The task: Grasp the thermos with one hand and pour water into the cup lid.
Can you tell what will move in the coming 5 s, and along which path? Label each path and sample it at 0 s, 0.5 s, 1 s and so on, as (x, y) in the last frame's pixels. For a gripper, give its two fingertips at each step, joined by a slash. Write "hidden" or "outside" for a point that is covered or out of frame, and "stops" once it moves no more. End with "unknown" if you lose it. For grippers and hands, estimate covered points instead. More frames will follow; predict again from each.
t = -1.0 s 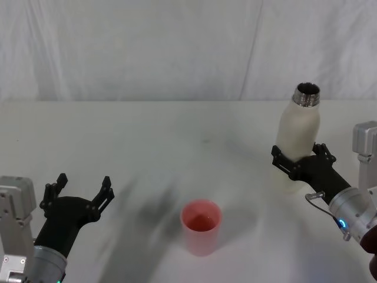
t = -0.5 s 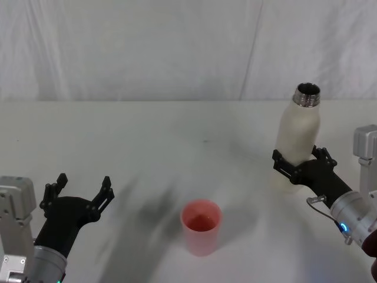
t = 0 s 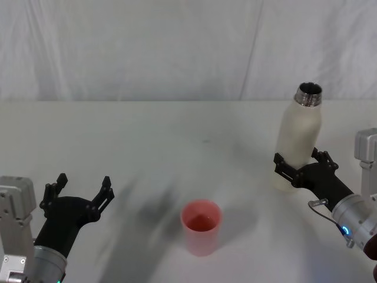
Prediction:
robot's right gripper: (277, 152)/(308, 146) (278, 153)/(310, 147) (278, 154)/(310, 147) (279, 154)/(310, 147) (279, 154)/(311, 146) (283, 154)/(315, 146) (285, 157)/(318, 148) (286, 159)/(319, 150) (288, 161)/(322, 151) (291, 160)/(326, 149) (283, 166)/(318, 155)

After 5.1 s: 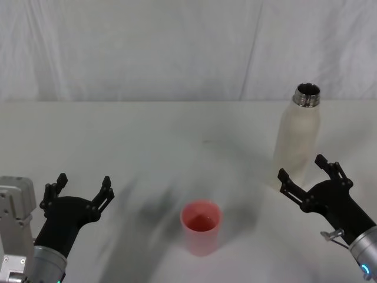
robot's right gripper: (281, 168)/(316, 156) (272, 175)/(306, 163) (268, 173)/(302, 161) (268, 170)/(302, 159) (266, 168)/(301, 156) (259, 175)/(293, 160) (258, 179)/(292, 163) stops

